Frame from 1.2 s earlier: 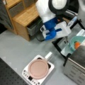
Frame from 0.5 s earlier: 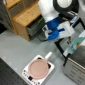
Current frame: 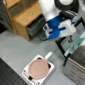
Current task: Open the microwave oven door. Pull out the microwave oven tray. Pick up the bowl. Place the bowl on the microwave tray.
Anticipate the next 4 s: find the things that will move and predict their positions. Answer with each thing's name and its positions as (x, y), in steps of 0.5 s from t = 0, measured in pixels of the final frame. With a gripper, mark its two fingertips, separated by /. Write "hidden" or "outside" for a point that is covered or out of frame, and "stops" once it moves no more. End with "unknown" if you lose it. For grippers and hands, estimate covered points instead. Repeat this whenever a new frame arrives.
black-framed glass oven door: (73, 39) (74, 38) (74, 38) (77, 39) (80, 42) (81, 42) stops
white oven tray: (81, 48) (81, 48) (82, 49) (83, 50) hidden hidden hidden hidden hidden
teal bowl: (82, 47) (83, 47) (84, 48) (84, 49) hidden hidden hidden hidden hidden
gripper: (60, 44)/(70, 42) (61, 44)/(71, 42) (62, 44)/(72, 42) (66, 44)/(76, 43) (68, 45)/(79, 44) (69, 46)/(81, 46) (65, 43)/(76, 46) (59, 38)/(71, 43) (54, 35)/(65, 40)

